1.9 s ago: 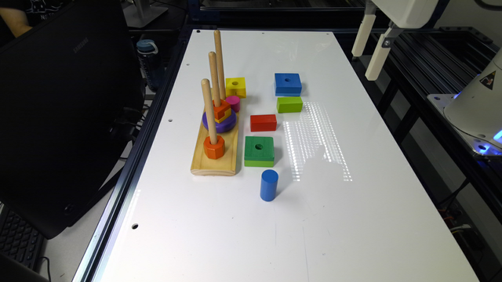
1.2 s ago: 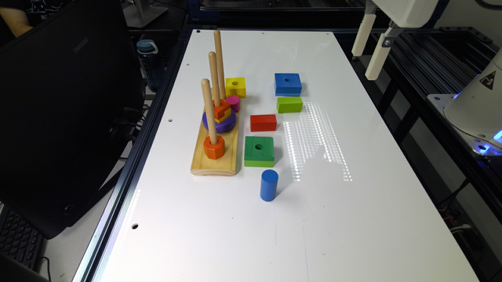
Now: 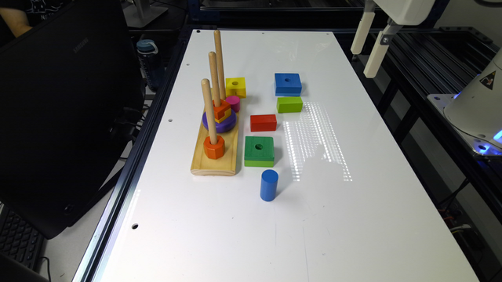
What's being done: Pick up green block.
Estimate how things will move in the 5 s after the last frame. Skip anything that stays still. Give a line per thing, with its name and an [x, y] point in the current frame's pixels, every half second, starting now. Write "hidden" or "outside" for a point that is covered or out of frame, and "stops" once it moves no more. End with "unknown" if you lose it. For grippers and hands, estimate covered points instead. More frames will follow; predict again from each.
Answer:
gripper: [358, 66] [350, 63] [337, 65] [330, 64] [321, 66] [316, 66] [308, 70] [299, 77] [294, 82] [292, 85] [276, 94]

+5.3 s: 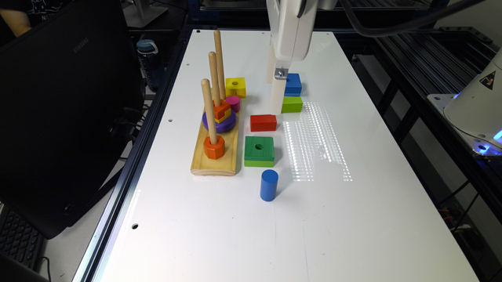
gripper: [272, 96] [273, 101] [272, 113] [272, 119] [271, 126] [271, 128] [271, 127] [269, 129] [267, 133] [266, 139] [260, 141]

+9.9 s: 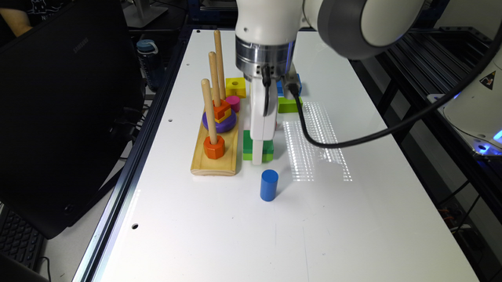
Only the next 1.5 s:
two-tone green square block with hole: [258, 145] [258, 138] [259, 126] [262, 114]
gripper: [257, 146] [257, 138] [257, 128] [259, 115]

